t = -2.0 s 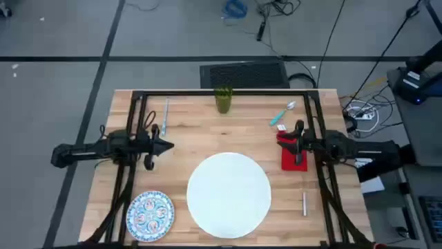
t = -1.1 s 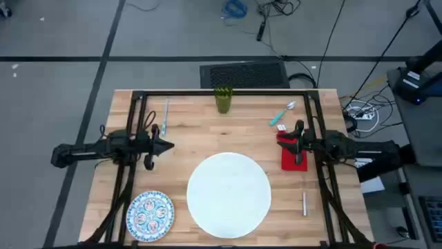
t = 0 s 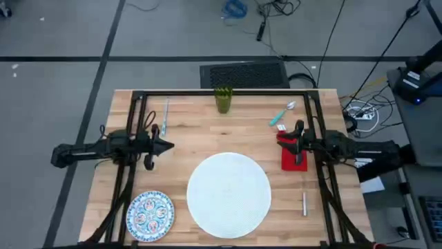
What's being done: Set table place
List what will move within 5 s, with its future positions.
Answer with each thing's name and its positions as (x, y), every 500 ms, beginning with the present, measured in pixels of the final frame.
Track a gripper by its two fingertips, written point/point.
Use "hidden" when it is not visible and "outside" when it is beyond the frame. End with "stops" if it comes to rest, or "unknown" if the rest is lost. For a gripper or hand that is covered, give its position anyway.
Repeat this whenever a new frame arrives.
left gripper: (174, 145)/(174, 146) (174, 145)/(174, 146) (173, 142)/(173, 144) (165, 122)/(165, 123) (176, 113)/(176, 114) (172, 107)/(172, 108) (171, 103)/(171, 105) (176, 103)/(176, 106) (190, 134)/(191, 141) (195, 152)/(195, 158) (204, 157)/(200, 162)
right gripper: (278, 135)/(277, 142) (278, 135)/(277, 142) (282, 129)/(282, 137) (286, 104)/(284, 111) (267, 102)/(266, 109) (267, 95)/(265, 101) (265, 100)/(264, 107) (261, 108)/(260, 114) (263, 119)/(261, 124) (267, 141)/(268, 147) (269, 159)/(267, 165)

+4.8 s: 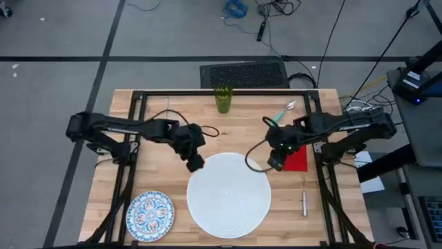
left gripper: (201, 159)/(197, 164) (209, 154)/(204, 160) (215, 151)/(208, 157) (216, 152)/(209, 157) (216, 154)/(209, 159) (215, 156)/(209, 161) (213, 157)/(208, 161) (215, 162)/(209, 166) (216, 164)/(210, 169) (214, 160)/(208, 165) (213, 160)/(208, 164)
right gripper: (270, 158)/(269, 164) (267, 160)/(265, 167) (263, 160)/(261, 168) (262, 160)/(260, 168) (262, 160)/(260, 168) (262, 160)/(260, 168) (262, 160)/(260, 168) (262, 159)/(260, 167) (262, 158)/(260, 167) (263, 160)/(262, 168) (265, 161)/(264, 169)

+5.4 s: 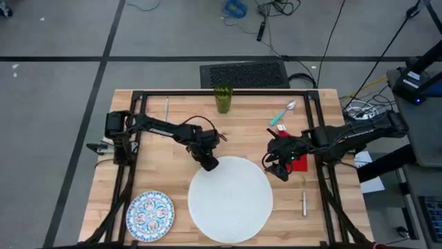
round white placemat: (231, 199) (236, 207) (237, 206) (232, 191) (224, 172) (221, 166) stops
left gripper: (212, 163)/(211, 164) (215, 172)/(214, 174) (215, 172)/(214, 174) (213, 162)/(211, 163) (207, 150)/(205, 151) (204, 145)/(202, 146) (204, 143)/(201, 146) (206, 142)/(201, 147) (205, 143)/(198, 148) (189, 155)/(182, 158) (163, 178)/(154, 176)
right gripper: (265, 161)/(264, 169) (265, 160)/(264, 169) (265, 160)/(264, 169) (264, 158)/(263, 167) (263, 156)/(263, 165) (264, 156)/(263, 165) (264, 156)/(263, 165) (264, 156)/(263, 165) (264, 156)/(263, 165) (260, 155)/(258, 164) (253, 154)/(249, 162)

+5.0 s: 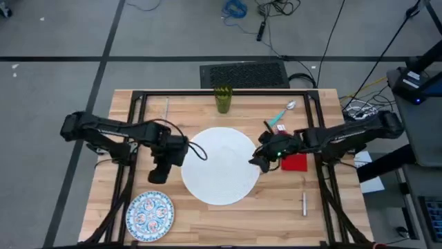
blue patterned plate: (150, 216) (150, 216) (150, 216) (150, 216) (150, 216) (153, 214) (163, 210) (172, 206) (188, 193) (205, 178) (223, 163)
left gripper: (163, 178)/(154, 176) (157, 185)/(148, 183) (153, 192)/(145, 189) (156, 195)/(148, 192) (156, 197)/(150, 195) (155, 195)/(153, 194) (162, 189)/(160, 188) (169, 183)/(166, 182) (181, 172)/(179, 172) (195, 161)/(193, 161) (209, 149)/(207, 150)
right gripper: (253, 154)/(249, 162) (245, 167)/(241, 173) (239, 176)/(234, 182) (239, 177)/(234, 183) (239, 178)/(235, 185) (239, 178)/(236, 185) (240, 178)/(236, 185) (241, 178)/(237, 185) (241, 179)/(237, 186) stops

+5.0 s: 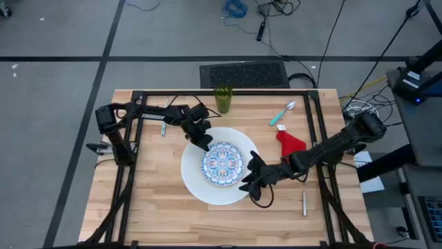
small black camera: hidden hidden hidden hidden hidden hidden hidden hidden (251, 246) (239, 238) (231, 236)
left gripper: (209, 149)/(207, 150) (208, 147)/(207, 149) (207, 145)/(201, 149) (205, 141)/(200, 145) (202, 138)/(198, 141) (193, 141)/(192, 146) (183, 146)/(183, 153) (187, 145)/(187, 151) (191, 145)/(191, 149) (187, 147)/(188, 151) (186, 146)/(187, 151)
right gripper: (242, 181)/(239, 188) (242, 181)/(239, 188) (242, 181)/(239, 188) (242, 181)/(239, 189) (242, 181)/(240, 190) (239, 177)/(237, 185) (233, 167)/(231, 175) (232, 134)/(231, 143) (230, 99)/(231, 109) (220, 90)/(223, 100) (219, 94)/(221, 102)

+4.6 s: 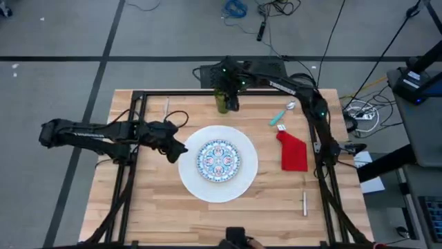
green cup: (223, 100) (223, 100) hidden hidden hidden hidden hidden hidden (234, 129) stops
right gripper: (218, 90)/(221, 100) (219, 95)/(221, 102) (224, 105)/(225, 111) (229, 116)/(231, 121) (234, 125)/(235, 129) (232, 126)/(234, 130) (231, 126)/(233, 130) (230, 125)/(231, 129) (230, 124)/(232, 131) (231, 124)/(233, 133) (234, 120)/(236, 130)

